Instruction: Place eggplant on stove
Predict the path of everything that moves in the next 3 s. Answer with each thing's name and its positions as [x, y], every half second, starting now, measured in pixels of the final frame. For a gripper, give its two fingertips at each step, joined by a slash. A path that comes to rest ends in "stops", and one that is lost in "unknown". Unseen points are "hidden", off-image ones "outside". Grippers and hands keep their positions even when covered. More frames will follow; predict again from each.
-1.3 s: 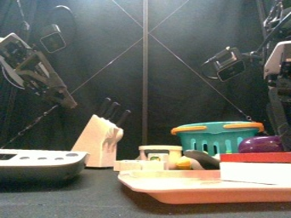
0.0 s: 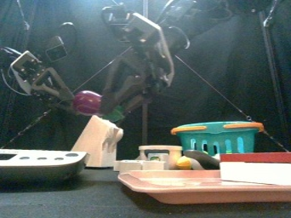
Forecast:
purple toy eggplant: [96, 105] [59, 116] [44, 133] [39, 137] [39, 139] [41, 140] [41, 140]
left gripper: [80, 109]/[76, 113] [69, 111]/[64, 116] [65, 114]/[60, 119] stops
right gripper: [103, 115]/[114, 114] [63, 127]/[78, 125] [44, 143]/[61, 140] [39, 147]/[57, 144] [38, 147]/[61, 145] [40, 142]/[63, 140] [40, 136]/[62, 135]

